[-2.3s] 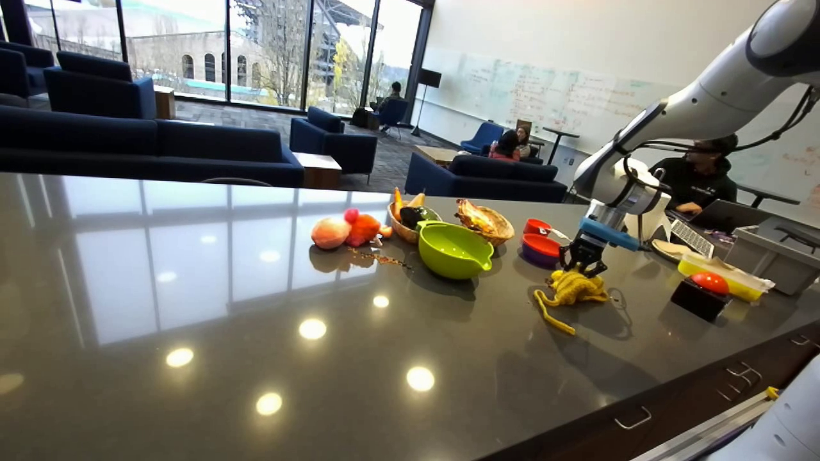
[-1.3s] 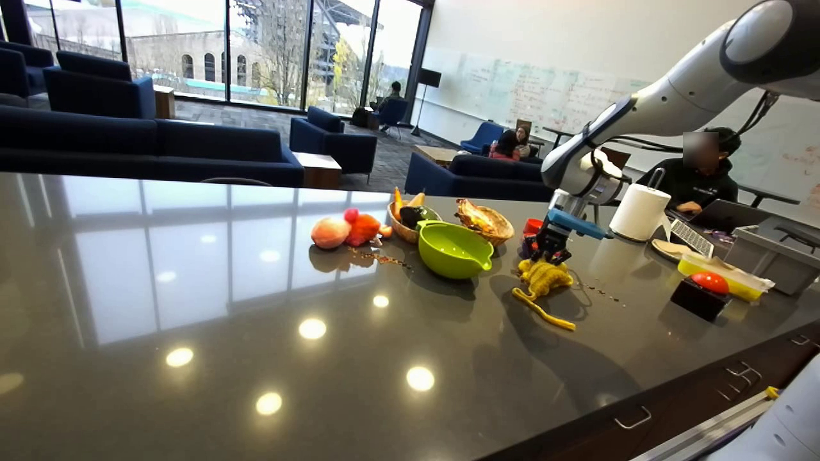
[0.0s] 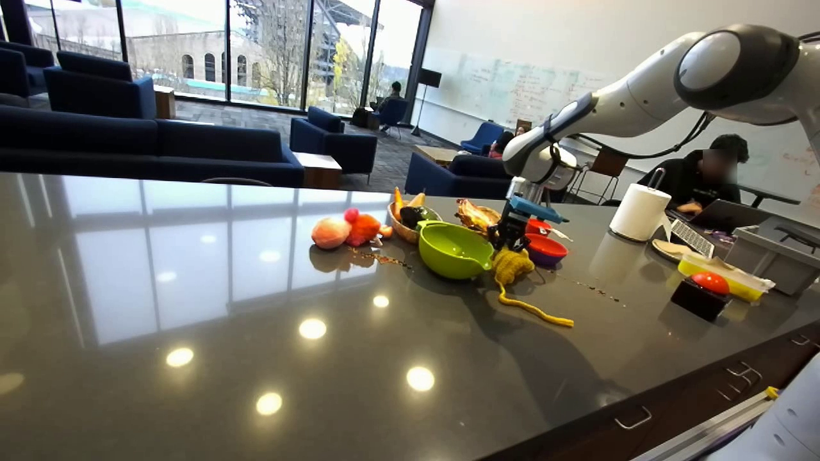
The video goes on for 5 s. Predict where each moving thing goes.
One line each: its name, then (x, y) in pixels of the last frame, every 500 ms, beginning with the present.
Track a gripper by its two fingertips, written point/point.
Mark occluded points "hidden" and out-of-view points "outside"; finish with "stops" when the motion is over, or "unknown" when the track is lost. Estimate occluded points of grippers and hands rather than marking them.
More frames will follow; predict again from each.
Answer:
yellow knitted cloth: (512, 266) (526, 278) (540, 290) (556, 301) (579, 309) (603, 318) (630, 324) (643, 320) (635, 313) (609, 298) (578, 285)
gripper: (501, 266)/(496, 264) (509, 270)/(504, 268) (532, 284)/(527, 283) (560, 302)/(554, 300) (580, 313)/(574, 311) (600, 321)/(594, 318) (635, 325)/(629, 321) (648, 316)/(642, 313) (634, 312)/(628, 309) (608, 297)/(602, 295) (575, 283)/(570, 281)

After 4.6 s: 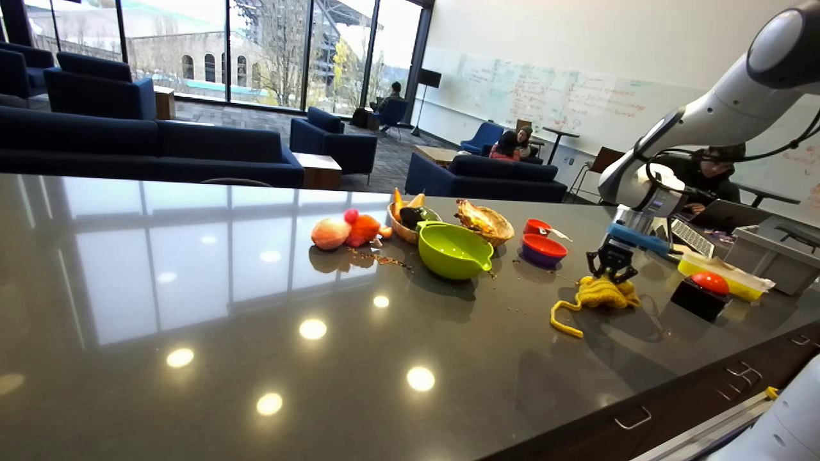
yellow knitted cloth: (603, 295) (573, 283) (546, 275) (532, 272) (518, 269) (509, 268) (519, 276) (542, 284) (570, 291) (589, 307) (594, 320)
gripper: (601, 293)/(595, 291) (569, 281)/(564, 279) (540, 273)/(536, 271) (523, 270)/(518, 268) (506, 266)/(502, 264) (494, 264)/(489, 263) (517, 273)/(512, 271) (549, 280)/(543, 278) (580, 283)/(573, 281) (594, 301)/(587, 299) (607, 318)/(600, 315)

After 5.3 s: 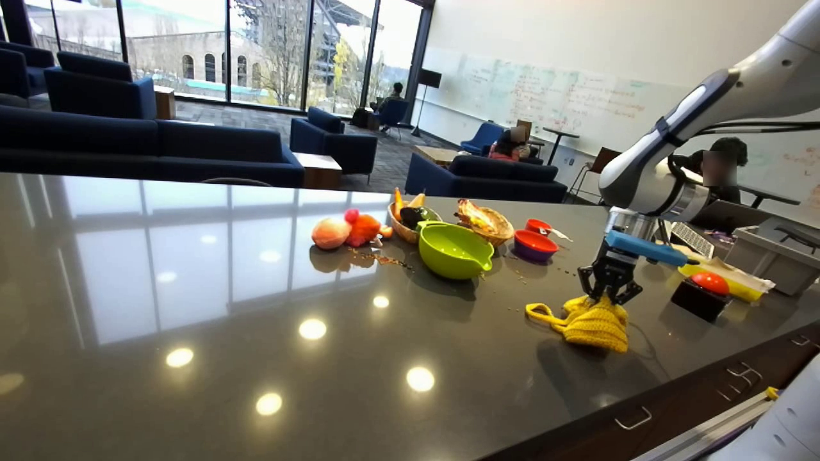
yellow knitted cloth: (594, 324) (563, 307) (528, 302) (508, 297) (498, 288) (496, 278) (499, 269) (497, 255) (507, 236) (517, 223) (514, 216)
green mixing bowl: (455, 250) (455, 250) (455, 250) (450, 248) (443, 245) stops
gripper: (600, 318)/(593, 316) (560, 306)/(555, 305) (522, 300)/(516, 298) (492, 292)/(486, 290) (490, 286)/(485, 283) (498, 274)/(493, 273) (502, 264)/(498, 263) (494, 251)/(489, 250) (512, 224)/(507, 222) (535, 209)/(529, 208) (524, 192)/(519, 190)

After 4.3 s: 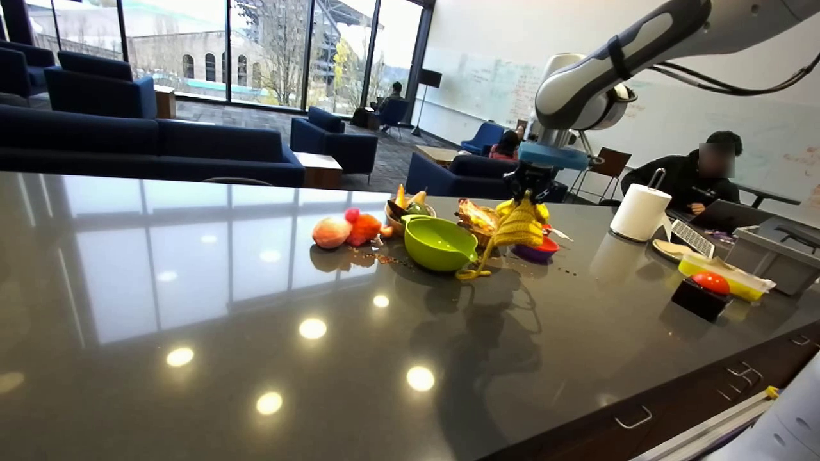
yellow knitted cloth: (518, 225) (515, 219) (513, 213) (513, 208) (535, 224) (557, 240) (604, 251) (632, 263) (633, 270) (629, 272) (610, 291)
gripper: (523, 217)/(517, 216) (528, 195)/(523, 195) (523, 192)/(517, 191) (518, 200)/(512, 199) (536, 208)/(530, 206) (566, 231)/(560, 229) (612, 245)/(606, 242) (649, 258)/(642, 255) (642, 266)/(636, 263) (642, 266)/(636, 263) (624, 269)/(607, 262)

